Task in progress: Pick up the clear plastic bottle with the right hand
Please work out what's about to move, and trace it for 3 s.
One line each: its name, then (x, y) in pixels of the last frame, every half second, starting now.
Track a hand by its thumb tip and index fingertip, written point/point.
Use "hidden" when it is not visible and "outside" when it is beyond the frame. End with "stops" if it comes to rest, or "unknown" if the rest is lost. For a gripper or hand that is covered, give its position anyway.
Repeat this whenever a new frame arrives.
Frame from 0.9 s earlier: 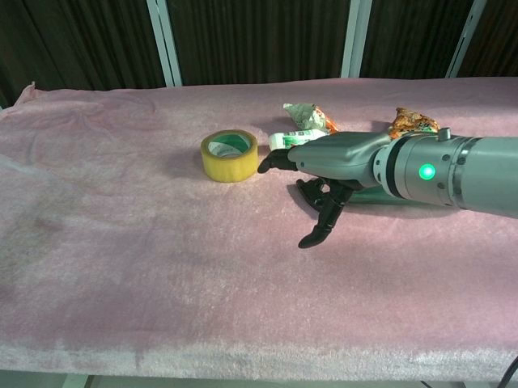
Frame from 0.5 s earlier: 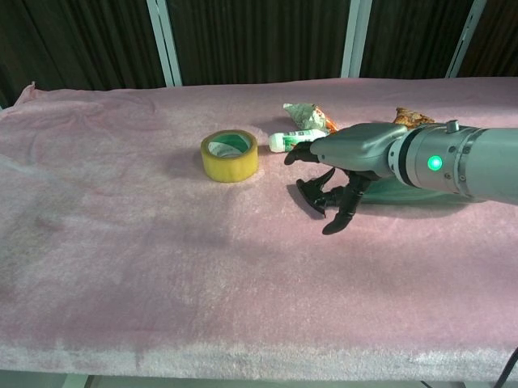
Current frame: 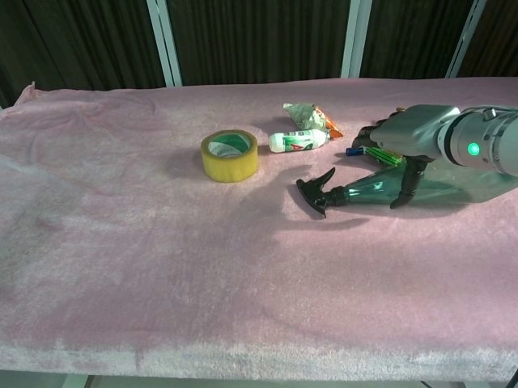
clear green plastic spray bottle: (421, 183) (422, 187) (391, 154) (384, 125) (394, 126) (409, 129) (418, 130)
right robot hand: (392, 207)/(353, 146) (381, 209)/(372, 171) (350, 168)/(353, 140) (353, 107)/(370, 76) (369, 99)/(391, 68) (388, 110)/(392, 71) (410, 111)/(412, 51)

